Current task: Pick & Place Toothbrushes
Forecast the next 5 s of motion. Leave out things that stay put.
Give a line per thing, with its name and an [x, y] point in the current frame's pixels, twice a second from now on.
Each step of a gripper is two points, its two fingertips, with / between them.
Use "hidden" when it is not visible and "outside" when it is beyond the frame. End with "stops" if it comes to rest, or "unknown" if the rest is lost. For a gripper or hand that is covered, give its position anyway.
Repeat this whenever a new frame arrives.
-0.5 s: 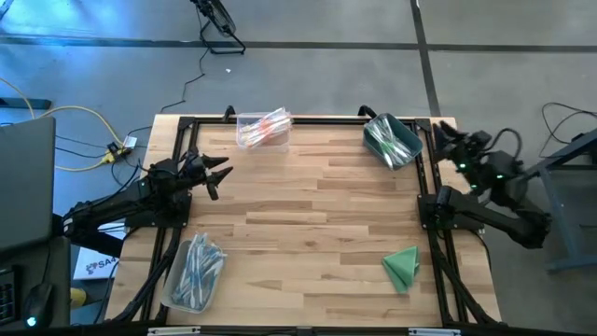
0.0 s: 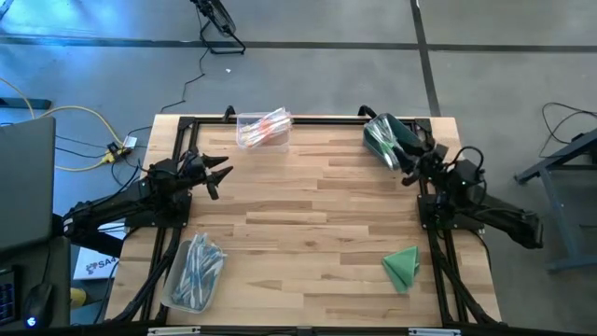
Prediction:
robot's right gripper: [393, 146]/[397, 139] [382, 163]/[384, 155] [377, 170]/[379, 161] stops

